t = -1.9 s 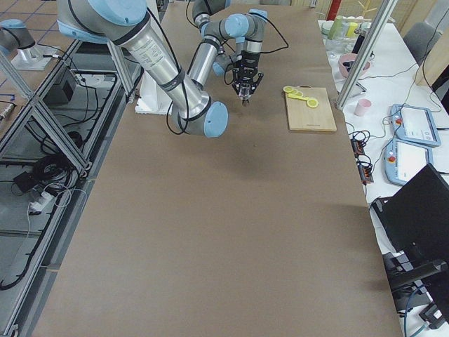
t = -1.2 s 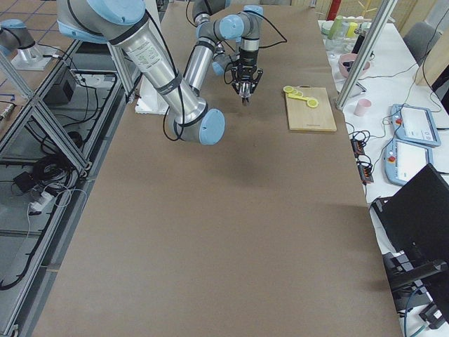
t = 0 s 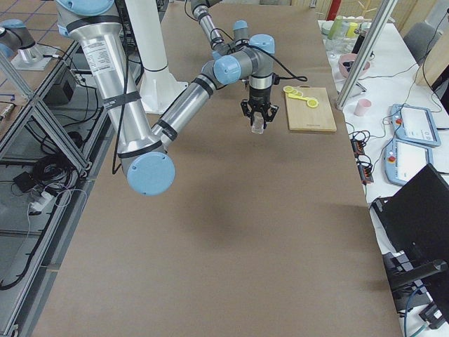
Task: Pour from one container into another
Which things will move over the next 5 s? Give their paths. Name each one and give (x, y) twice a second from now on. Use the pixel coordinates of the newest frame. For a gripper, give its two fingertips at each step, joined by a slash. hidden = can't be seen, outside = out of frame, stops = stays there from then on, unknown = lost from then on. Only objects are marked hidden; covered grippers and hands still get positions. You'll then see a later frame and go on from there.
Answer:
small clear glass cup: (257, 124) (259, 148) (261, 172) hidden hidden hidden hidden hidden hidden hidden hidden
metal jigger: (248, 81) (249, 70) (251, 59) (252, 50) (251, 43) (251, 36) (251, 37) stops
robot's left gripper: (250, 88)/(247, 89) (256, 79)/(253, 80) (259, 63)/(256, 65) (258, 50)/(255, 52) (258, 41)/(257, 43) (258, 38)/(257, 40) (257, 39)/(257, 41) stops
robot's right gripper: (253, 124)/(264, 126) (250, 149)/(261, 153) (254, 169)/(264, 174) (261, 183)/(271, 190) (257, 184)/(266, 191) (258, 192)/(267, 199) (258, 195)/(267, 202) stops

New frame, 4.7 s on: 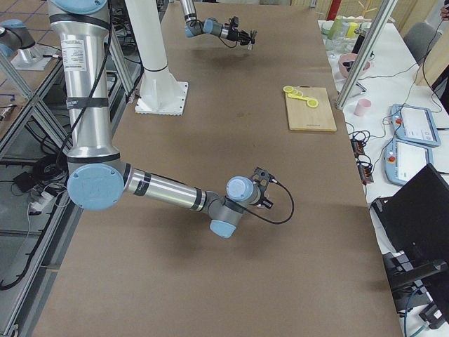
robot's left gripper: (256, 43)/(256, 44) (257, 42)/(257, 44) (257, 42)/(257, 44) (257, 44)/(257, 46) (257, 45)/(257, 47) (257, 46)/(257, 48) (257, 46)/(257, 48) (255, 43)/(256, 50) (255, 42)/(255, 50) (254, 36)/(254, 44) (253, 31)/(253, 39)
robot's right gripper: (258, 197)/(267, 203) (255, 197)/(267, 204) (250, 194)/(267, 206) (244, 197)/(259, 211) (238, 208)/(251, 225) (232, 200)/(240, 221) (230, 186)/(233, 208) (223, 202)/(219, 226) (217, 217)/(210, 240) (217, 214)/(210, 237) (218, 213)/(211, 236)

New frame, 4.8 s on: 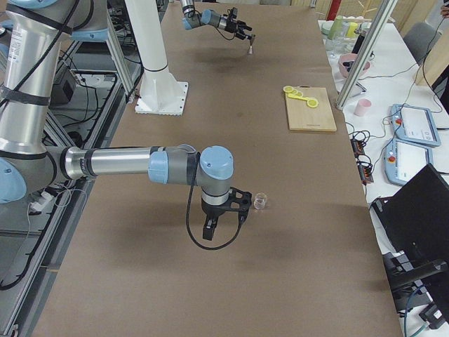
robot's left gripper: (253, 32)/(253, 40) (255, 29)/(253, 37) (259, 28)/(255, 36) (265, 26)/(259, 34) (269, 25)/(262, 32) (272, 19)/(266, 27) (274, 12)/(268, 21) (271, 8)/(265, 15) outside/(252, 5) outside outside
robot's right gripper: (217, 214)/(210, 237) (219, 211)/(212, 234) (218, 209)/(214, 233) (218, 209)/(213, 233) (218, 209)/(213, 233) (219, 208)/(214, 232) (219, 208)/(215, 232) (220, 206)/(216, 230) (224, 200)/(222, 225) (225, 199)/(222, 223) (227, 197)/(226, 221)

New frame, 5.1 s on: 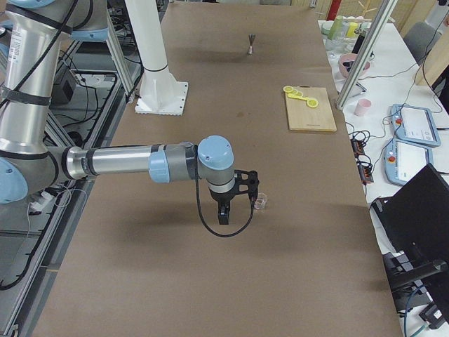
robot's right gripper: (228, 196)/(226, 220) (228, 196)/(227, 220) (228, 195)/(228, 220) (229, 195)/(228, 220) (229, 195)/(228, 219) (231, 194)/(230, 218) (231, 193)/(231, 218) (231, 193)/(231, 217) (231, 193)/(231, 217) (232, 193)/(231, 217) (235, 192)/(235, 216)

